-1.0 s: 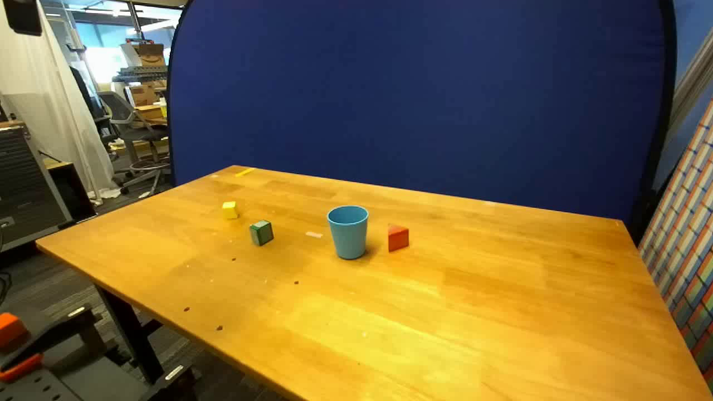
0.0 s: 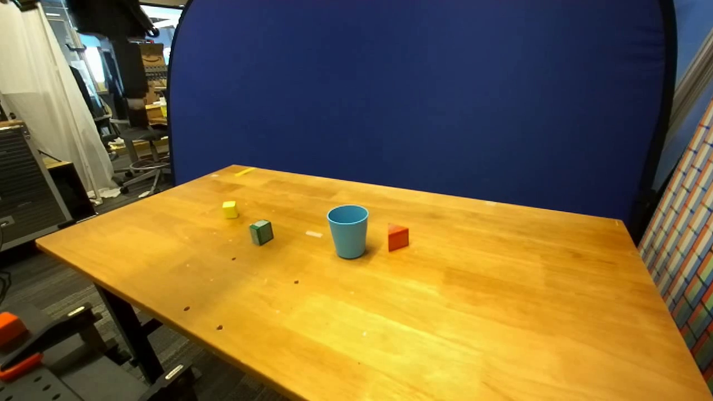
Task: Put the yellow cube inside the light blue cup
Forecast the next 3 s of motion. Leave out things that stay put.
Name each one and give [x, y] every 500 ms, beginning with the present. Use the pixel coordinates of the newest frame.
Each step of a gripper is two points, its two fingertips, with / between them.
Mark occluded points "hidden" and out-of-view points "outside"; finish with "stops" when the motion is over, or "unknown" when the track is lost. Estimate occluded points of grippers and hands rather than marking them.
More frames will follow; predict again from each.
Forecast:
yellow cube: [230, 209] [230, 209] [230, 209] [230, 209] [240, 208] [282, 171] [314, 160]
gripper: [140, 125]/[127, 119] [196, 189]/[176, 178] [224, 207]/[202, 197] [235, 211]/[215, 203] [248, 211]/[237, 207] [290, 172]/[281, 171] [326, 152]/[319, 152]

